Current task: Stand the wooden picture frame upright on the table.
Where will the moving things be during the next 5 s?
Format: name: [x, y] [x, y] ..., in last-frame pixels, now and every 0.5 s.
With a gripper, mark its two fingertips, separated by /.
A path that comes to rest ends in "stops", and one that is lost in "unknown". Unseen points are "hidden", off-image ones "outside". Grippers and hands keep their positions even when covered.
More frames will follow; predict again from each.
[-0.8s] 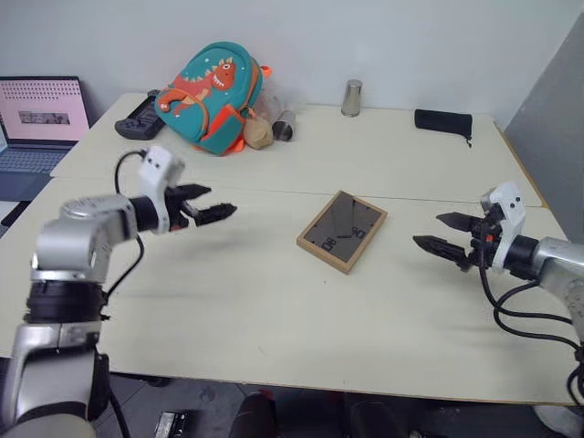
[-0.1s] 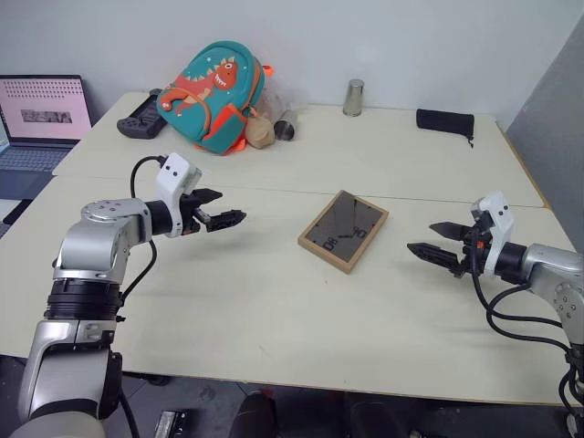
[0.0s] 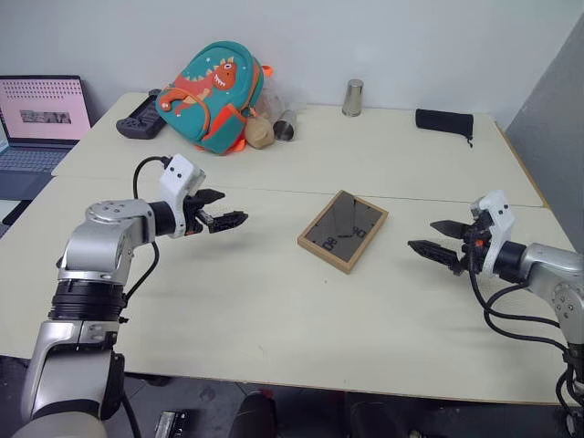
wooden picture frame: [342, 231] [339, 230] [336, 229] [333, 240] [332, 258] [329, 265] [328, 265] [328, 265] [318, 264] [315, 254] [312, 245]
left gripper: [248, 215]/[225, 194] [273, 221]/[260, 208] [299, 227]/[295, 222] [302, 245]/[299, 241] [298, 270]/[295, 266] [285, 246]/[282, 243] [279, 247]/[276, 246] [292, 271]/[287, 273] [303, 269]/[296, 272] [302, 263]/[295, 266] [302, 257]/[294, 261]
right gripper: [408, 242]/[430, 224] [390, 237]/[402, 226] [372, 232]/[374, 228] [365, 242]/[365, 239] [363, 260]/[363, 257] [367, 268]/[367, 265] [371, 268]/[371, 266] [366, 268]/[367, 266] [350, 265]/[351, 262] [357, 260]/[360, 255] [364, 256]/[370, 248]

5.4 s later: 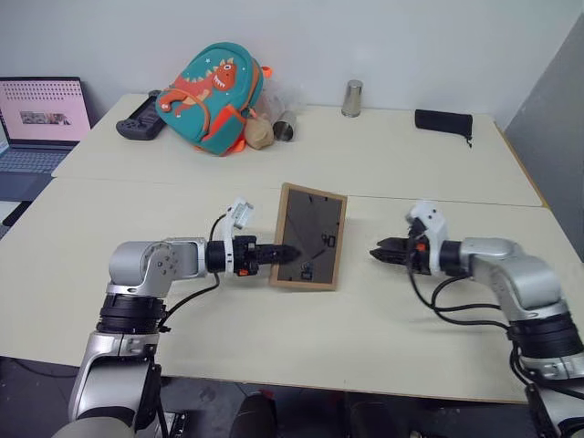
wooden picture frame: [309, 237] [301, 221] [298, 220] [299, 229] [301, 238] [308, 235] [318, 227] [324, 227] [330, 200] [327, 196] [325, 203]
left gripper: [301, 253]/[294, 256] [294, 239]/[288, 244] [292, 237]/[287, 242] [293, 244]/[287, 249] [293, 252]/[287, 256] [300, 246]/[293, 250] [307, 238]/[299, 242] [305, 232]/[295, 241] [289, 230]/[270, 225] [280, 237]/[256, 215] [279, 239]/[254, 214]
right gripper: [370, 252]/[377, 243] [329, 233]/[342, 215] [308, 230]/[324, 206] [334, 240]/[349, 212] [361, 250]/[374, 219] [357, 249]/[361, 211] [341, 233]/[337, 199] [343, 224]/[338, 201] [335, 211]/[339, 198] [324, 214]/[333, 208] [323, 228]/[334, 219]

